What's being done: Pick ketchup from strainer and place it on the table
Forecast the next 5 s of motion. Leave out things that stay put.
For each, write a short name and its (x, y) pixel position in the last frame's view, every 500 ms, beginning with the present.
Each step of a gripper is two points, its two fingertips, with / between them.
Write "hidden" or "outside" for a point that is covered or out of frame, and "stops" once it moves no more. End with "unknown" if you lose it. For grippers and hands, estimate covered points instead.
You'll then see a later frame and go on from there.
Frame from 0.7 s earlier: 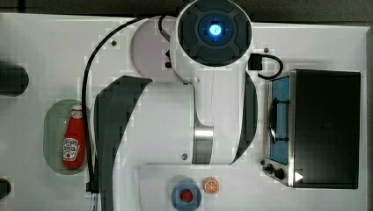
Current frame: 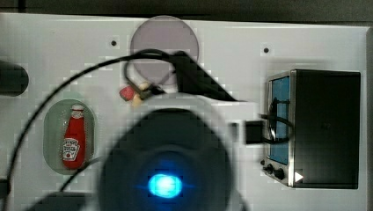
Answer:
red ketchup bottle: (74, 139) (74, 139) (74, 139) (74, 139) (74, 139) (74, 139) (74, 136) (74, 135) (72, 138) (103, 114) (134, 89)
gripper: (198, 133)/(163, 100) (123, 128)/(88, 111) (67, 151)/(32, 146) (51, 153)/(17, 155) (77, 157)/(49, 158) (85, 155)/(59, 154) (82, 149)/(61, 148) (80, 150)/(62, 149) (70, 156)/(49, 152) (69, 146)/(46, 143) (111, 110)/(87, 102)

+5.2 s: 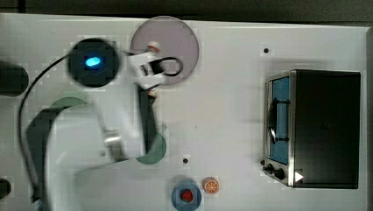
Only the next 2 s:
gripper: (138, 100)/(116, 91) (200, 96)/(180, 85) (215, 121)/(198, 110) (208, 125)/(191, 115) (211, 129)/(189, 116)

